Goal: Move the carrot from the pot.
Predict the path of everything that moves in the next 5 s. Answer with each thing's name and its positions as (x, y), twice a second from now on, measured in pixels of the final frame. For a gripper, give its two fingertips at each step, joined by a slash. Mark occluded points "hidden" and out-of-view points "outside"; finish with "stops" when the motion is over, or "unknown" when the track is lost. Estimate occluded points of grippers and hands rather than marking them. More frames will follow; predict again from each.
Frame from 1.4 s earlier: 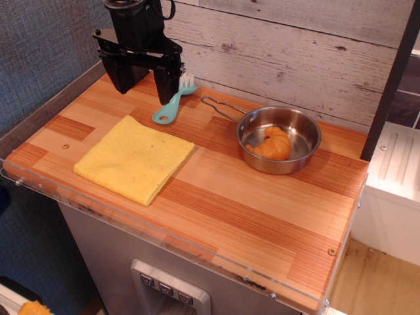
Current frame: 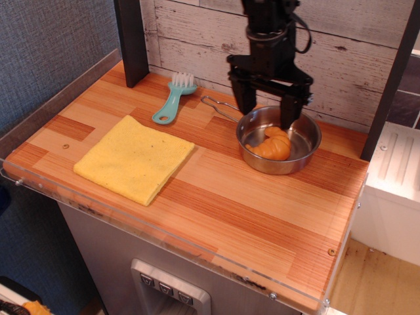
orange toy croissant: (272, 145) (272, 145) (266, 144) (264, 144) (268, 113) (199, 79) (93, 104) (29, 119) (59, 110) (81, 109) (86, 115)
black robot gripper: (247, 113)/(285, 128) (248, 128)/(287, 145) (247, 140)/(284, 157) (252, 143)/(283, 160) (259, 110)/(289, 126) (191, 77)/(222, 92) (85, 103)/(117, 115) (21, 118)/(51, 128) (51, 109)/(79, 120) (70, 102)/(99, 113) (71, 97)/(103, 109)

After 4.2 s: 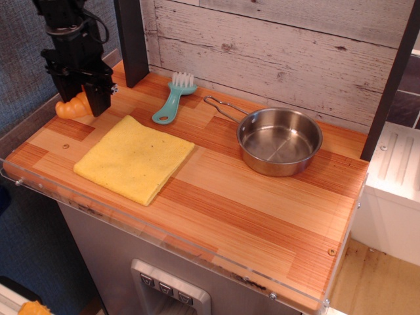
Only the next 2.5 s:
orange toy croissant: (77, 105) (83, 112) (88, 118) stops
black robot gripper: (70, 104)/(97, 116) (71, 100)/(101, 112) (71, 96)/(104, 107) (74, 94)/(109, 105) (79, 94)/(114, 105) (83, 94)/(119, 104)

